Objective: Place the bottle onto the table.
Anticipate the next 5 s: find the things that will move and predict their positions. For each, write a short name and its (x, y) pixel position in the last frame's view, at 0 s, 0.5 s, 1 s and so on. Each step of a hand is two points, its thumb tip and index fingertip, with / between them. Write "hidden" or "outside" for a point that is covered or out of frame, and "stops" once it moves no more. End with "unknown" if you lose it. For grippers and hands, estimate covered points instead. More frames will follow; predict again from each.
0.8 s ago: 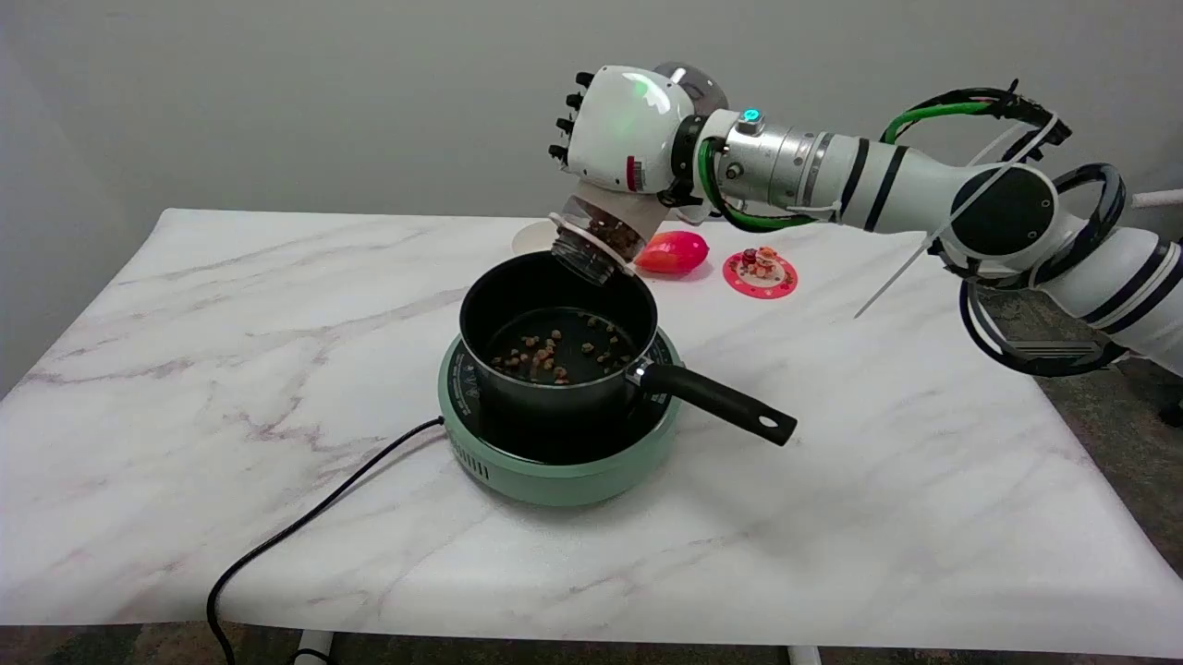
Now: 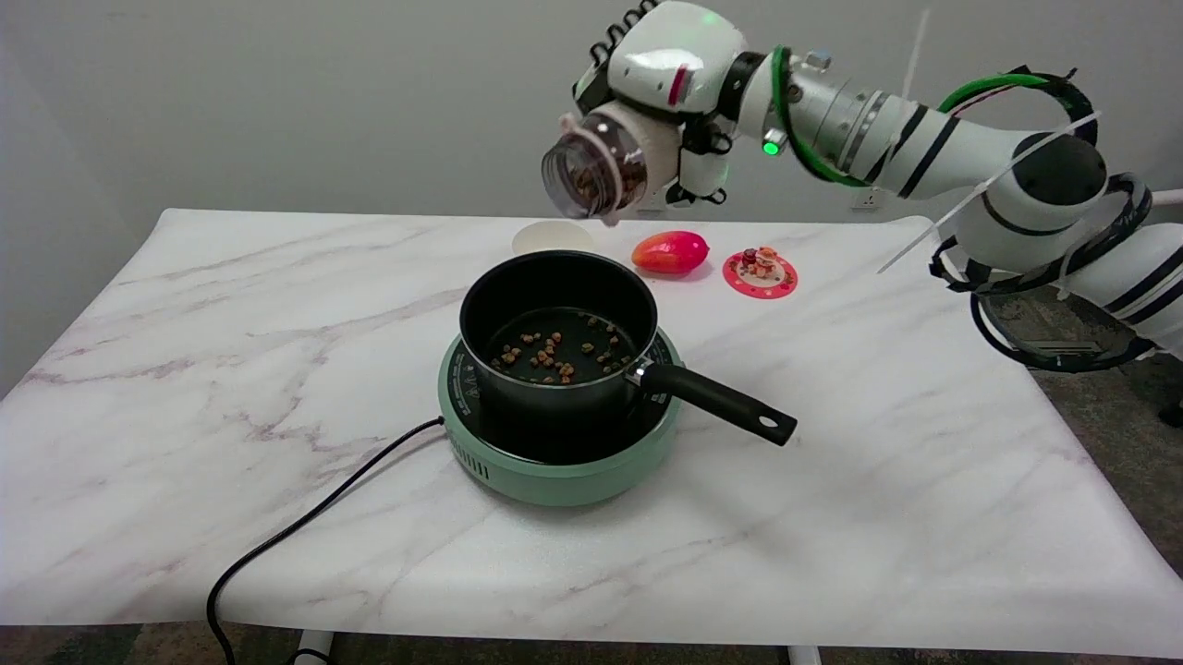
clear bottle with beige sleeve: (628, 151) (717, 96) (792, 149) (866, 201) (907, 244) (894, 263) (881, 270) (878, 279) (883, 286) (886, 291) (889, 293)
five-fingered robot hand: (654, 201)/(579, 102) (715, 175)/(688, 42) (770, 215)/(763, 103) (825, 254)/(838, 163) (853, 284)/(881, 210) (838, 297)/(870, 227) (827, 303)/(860, 233) (824, 310)/(858, 240) (836, 324)/(859, 241) (844, 334)/(861, 243) (852, 340)/(871, 246)

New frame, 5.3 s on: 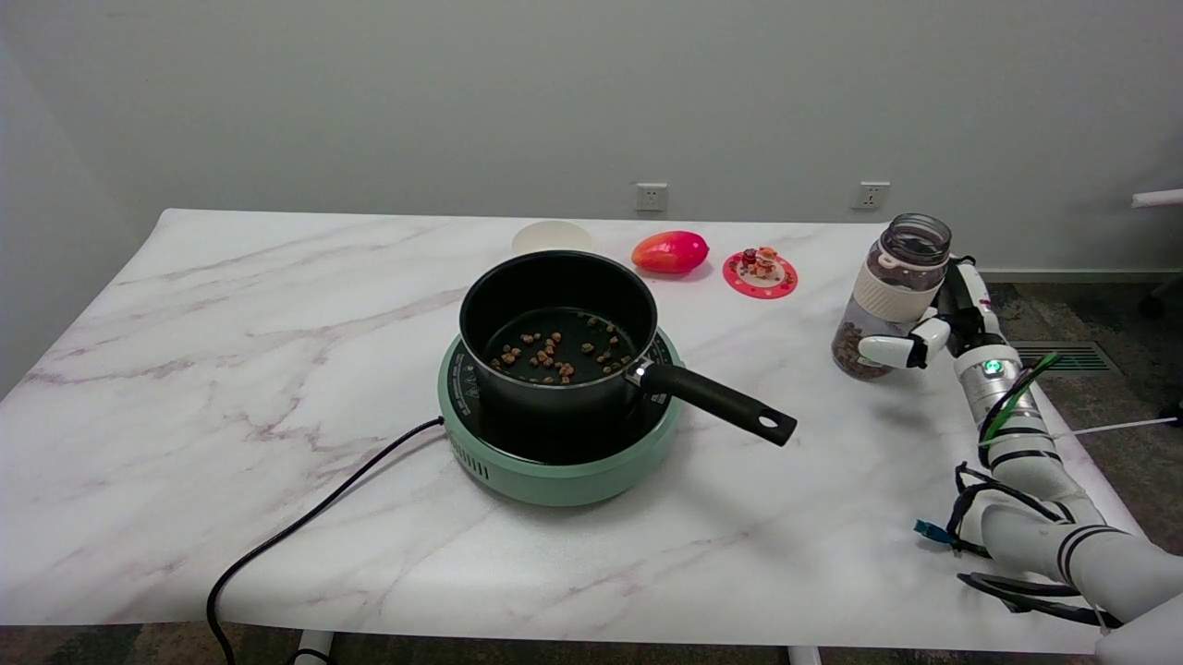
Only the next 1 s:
five-fingered robot hand: (861, 345)/(884, 249) (898, 363)/(920, 261) (955, 361)/(984, 265)

